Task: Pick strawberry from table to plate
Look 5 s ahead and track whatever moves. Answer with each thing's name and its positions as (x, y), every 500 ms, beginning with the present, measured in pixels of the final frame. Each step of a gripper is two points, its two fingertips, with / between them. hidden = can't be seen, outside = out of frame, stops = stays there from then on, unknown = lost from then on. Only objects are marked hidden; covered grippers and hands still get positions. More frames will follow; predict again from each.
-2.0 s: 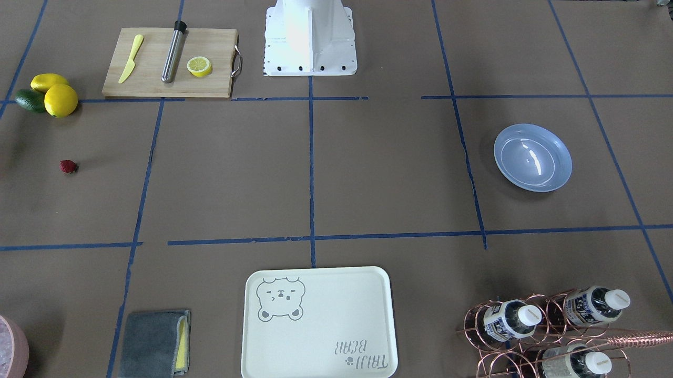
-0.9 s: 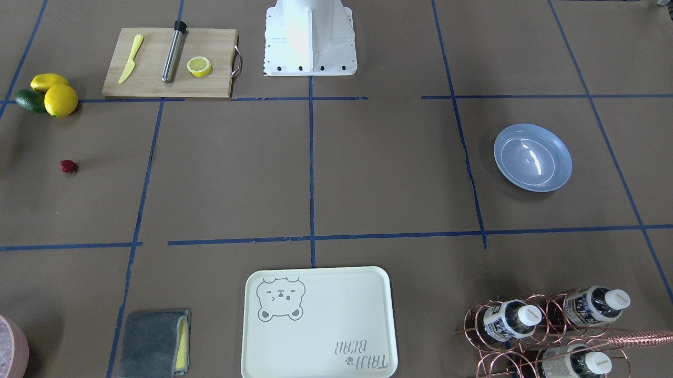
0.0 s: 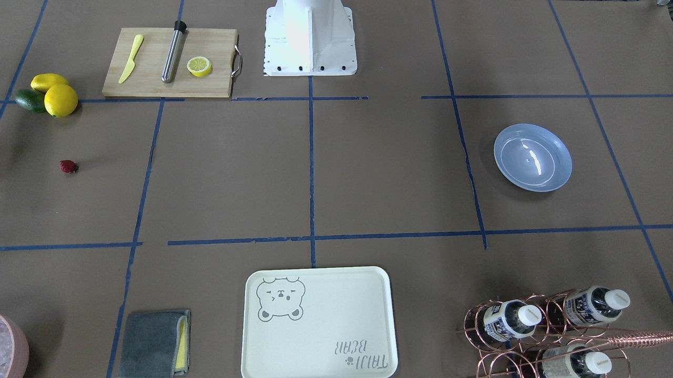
blue plate: (533, 158) (533, 158) (533, 158) (533, 158) (533, 158) (533, 158) (533, 158) (533, 158) (529, 156) (519, 154) (508, 151)
robot's left gripper: outside outside outside/(669, 119) (646, 144)/(612, 137) (612, 156)/(580, 150) (592, 159)/(561, 153) (583, 163)/(554, 156) (578, 166)/(552, 160) (572, 165)/(550, 161) (558, 164)/(555, 163) (539, 155)/(537, 155)

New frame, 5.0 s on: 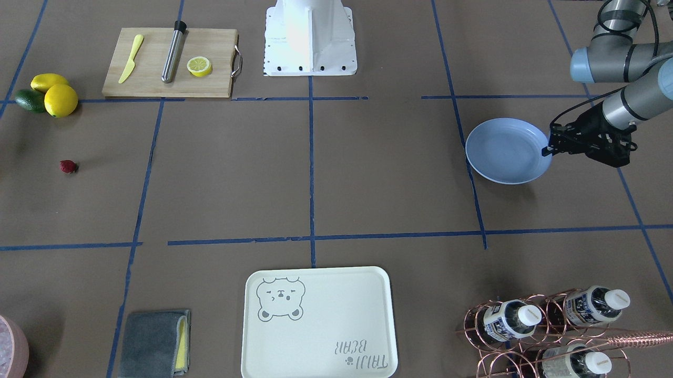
blue plate: (509, 151) (479, 156) (395, 155) (321, 155) (311, 160) stops
robot's left gripper: (539, 155)/(537, 155) (477, 160)/(476, 159) (377, 152)/(376, 152) (349, 159)/(348, 159) (345, 161)/(343, 161) (344, 163)/(341, 163) (352, 164)/(333, 160) (367, 166)/(340, 159) stops
robot's right gripper: outside outside outside outside outside outside outside (37, 144)/outside (74, 152)/(38, 153) (81, 164)/(47, 164) (85, 166)/(54, 165)

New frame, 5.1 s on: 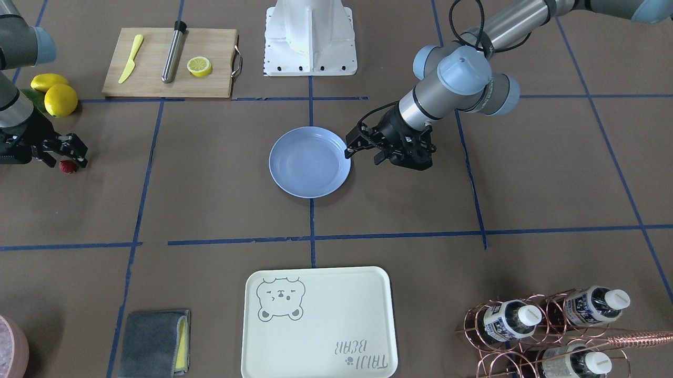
red strawberry: (68, 167) (81, 166) (93, 165) (123, 163) (199, 155) (275, 147) (297, 151) (310, 157) (309, 162) stops
robot's left gripper: (371, 164)/(344, 157) (372, 163)/(345, 156) (372, 163)/(345, 156) (394, 166)/(366, 159) (452, 184)/(422, 173) (523, 200)/(490, 187) (539, 203)/(505, 190) stops
robot's right gripper: (85, 166)/(55, 166) (82, 167)/(61, 167) (84, 165)/(71, 166) (136, 169)/(123, 170) (234, 164)/(221, 164) (304, 149)/(291, 148) (317, 155)/(304, 154) (317, 162)/(305, 160) (314, 165)/(302, 163) (313, 166)/(301, 164) (323, 162)/(289, 158)

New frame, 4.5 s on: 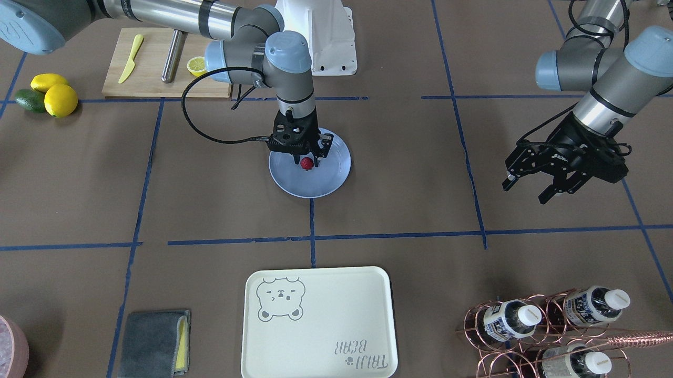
robot's left gripper: (539, 202)/(505, 190) (539, 202)/(505, 190) (572, 200)/(536, 186) outside/(640, 172) outside outside outside outside outside outside outside
robot's right gripper: (314, 166)/(300, 164) (322, 161)/(288, 157) (247, 148)/(210, 148) (117, 151)/(73, 156) (13, 162)/outside outside outside outside outside stops

